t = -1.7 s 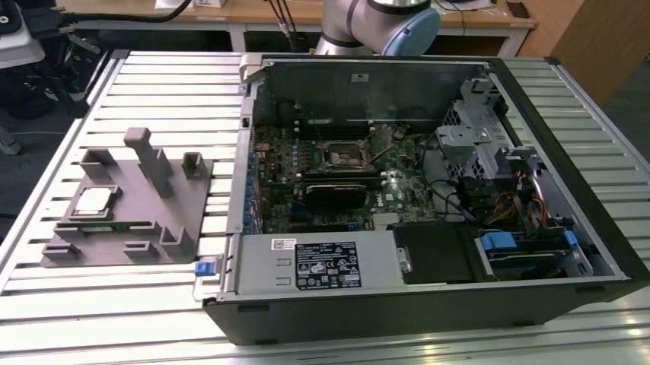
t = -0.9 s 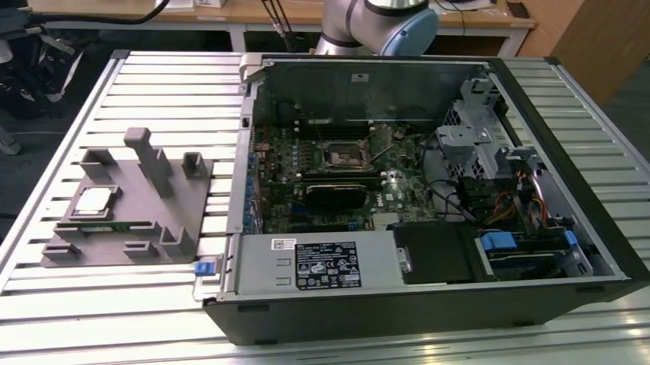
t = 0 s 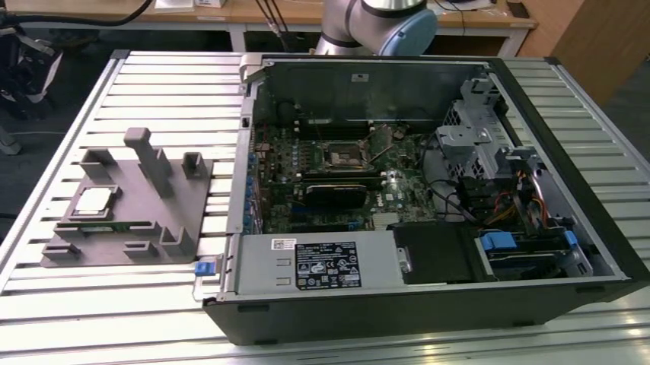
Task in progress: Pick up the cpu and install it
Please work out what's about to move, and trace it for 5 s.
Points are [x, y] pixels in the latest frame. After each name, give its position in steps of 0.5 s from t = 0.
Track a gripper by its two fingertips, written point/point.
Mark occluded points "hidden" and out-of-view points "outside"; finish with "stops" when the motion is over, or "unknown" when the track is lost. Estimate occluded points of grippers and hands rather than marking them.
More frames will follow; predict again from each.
gripper: [49, 121]/[49, 121] [46, 122]/[45, 122] [46, 124]/[45, 124] [48, 127]/[47, 127] [50, 131]/[50, 131] [54, 136]/[53, 136] [56, 140]/[56, 140] [58, 142]/[58, 142] [60, 144]/[60, 144] [63, 147]/[62, 147] [65, 151]/[65, 151]

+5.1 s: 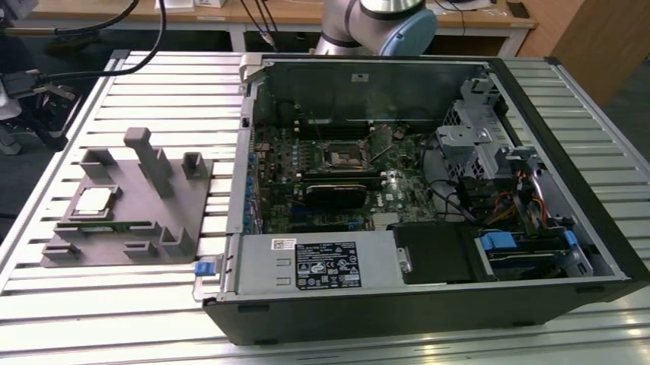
gripper: [66, 151]/[65, 151] [69, 156]/[68, 156] [76, 162]/[66, 162] [86, 167]/[61, 166] [94, 170]/[57, 169] [96, 172]/[53, 171] [96, 175]/[53, 174] [98, 177]/[55, 177] stops

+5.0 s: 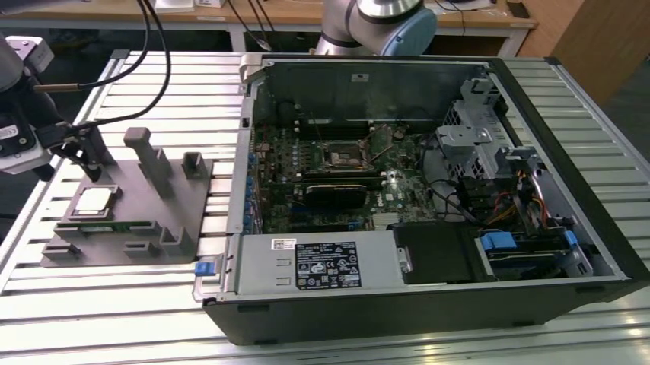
gripper: [100, 180]/[57, 180] [101, 183]/[59, 183] [103, 188]/[62, 188] [106, 191]/[65, 191] [108, 193]/[67, 193] [109, 195]/[69, 195] [111, 198]/[71, 198] [112, 199]/[73, 199] [114, 201]/[74, 201] stops

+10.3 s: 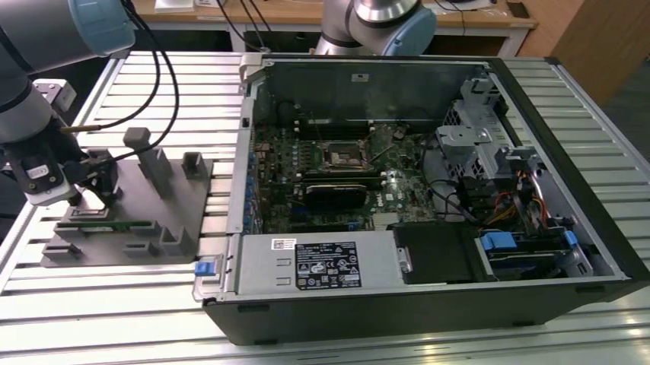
silver square CPU: [93, 201] [93, 201] [92, 199] [88, 196] [84, 191] [80, 187] [76, 183] [75, 182] [74, 180] stops
gripper: [111, 204]/[84, 204] [112, 204]/[84, 204] [111, 202]/[84, 202] [108, 200]/[81, 200] [106, 196]/[78, 196] [102, 192]/[73, 192] [99, 188]/[70, 188] stops

